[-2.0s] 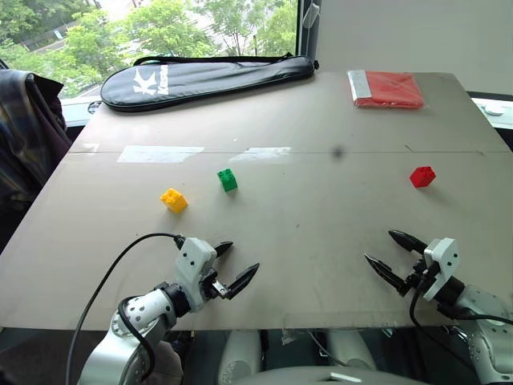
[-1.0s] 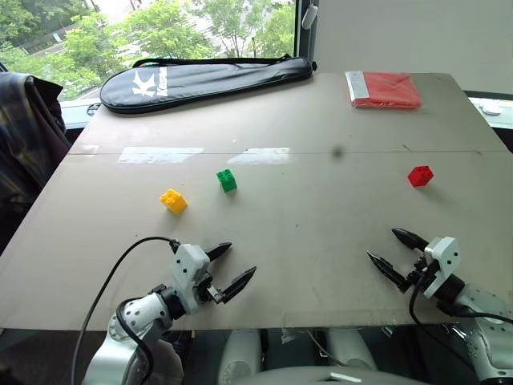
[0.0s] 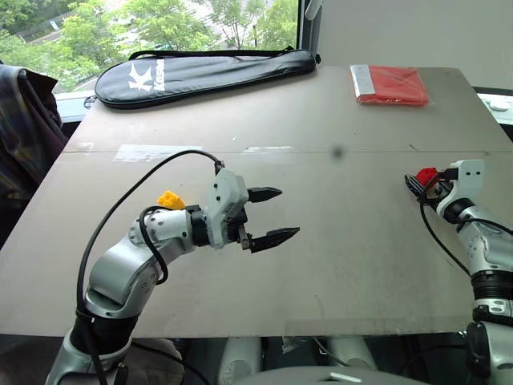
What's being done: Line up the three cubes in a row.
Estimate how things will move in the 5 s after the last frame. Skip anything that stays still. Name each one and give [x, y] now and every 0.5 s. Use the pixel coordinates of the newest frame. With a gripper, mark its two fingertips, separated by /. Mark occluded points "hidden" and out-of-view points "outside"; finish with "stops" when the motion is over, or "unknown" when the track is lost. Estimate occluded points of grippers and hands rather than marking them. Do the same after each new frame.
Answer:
red cube: [427, 178] [400, 184] [366, 225] [364, 229] [363, 231] [363, 232] [366, 230] stops
green cube: hidden hidden [227, 180] [227, 180] [227, 180] [228, 180] [232, 179] hidden hidden [241, 179] [305, 201]
left gripper: [282, 192]/[301, 229] [281, 194]/[298, 230] [271, 221]/[277, 264] [276, 228]/[278, 275] [277, 231]/[280, 276] [265, 221]/[275, 259] [223, 185]/[254, 196] [218, 176]/[248, 181] [222, 176]/[246, 180] [232, 179]/[252, 182] [301, 194]/[316, 215]
right gripper: [434, 173]/[405, 175] [404, 178]/[386, 185] [362, 215]/[357, 236] [358, 218]/[358, 241] [351, 220]/[360, 253] [356, 207]/[362, 242] [373, 173]/[370, 211] [377, 166]/[369, 203] [377, 167]/[367, 202] [378, 171]/[368, 205] [389, 188]/[378, 223]

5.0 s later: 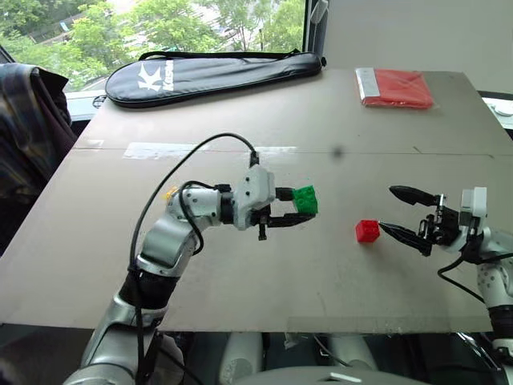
green cube: [305, 201] [319, 226] [321, 226] [321, 224] [324, 225] [327, 227] [330, 230] stops
left gripper: [301, 194]/[316, 215] [319, 219]/[325, 239] [323, 213]/[325, 250] [319, 213]/[328, 246] [323, 216]/[334, 244] [327, 219]/[336, 243] [331, 222]/[338, 242] [312, 212]/[323, 233] [278, 196]/[297, 220] [228, 186]/[257, 208] [164, 191]/[195, 206]
right gripper: [389, 188]/[378, 223] [409, 225]/[401, 263] [410, 222]/[402, 261] [410, 221]/[402, 259] [409, 220]/[401, 260] [409, 221]/[400, 260] [409, 222]/[400, 261] [407, 217]/[399, 256] [404, 209]/[397, 249] [401, 201]/[394, 241] [394, 197]/[390, 237]

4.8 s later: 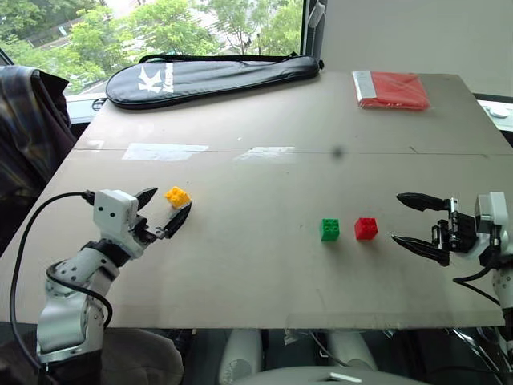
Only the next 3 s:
yellow cube: [178, 198] [179, 198] [193, 201] [262, 218] [290, 227] stops
left gripper: [158, 188]/[192, 201] [174, 197]/[200, 213] [190, 201]/[206, 209] [261, 212]/[269, 228] [289, 219]/[294, 239] [294, 217]/[297, 243] [297, 213]/[297, 246]
right gripper: [396, 196]/[391, 236] [392, 200]/[389, 240] [391, 202]/[389, 244] [394, 213]/[393, 254] [400, 218]/[397, 259] [403, 216]/[399, 258] [405, 214]/[400, 255]

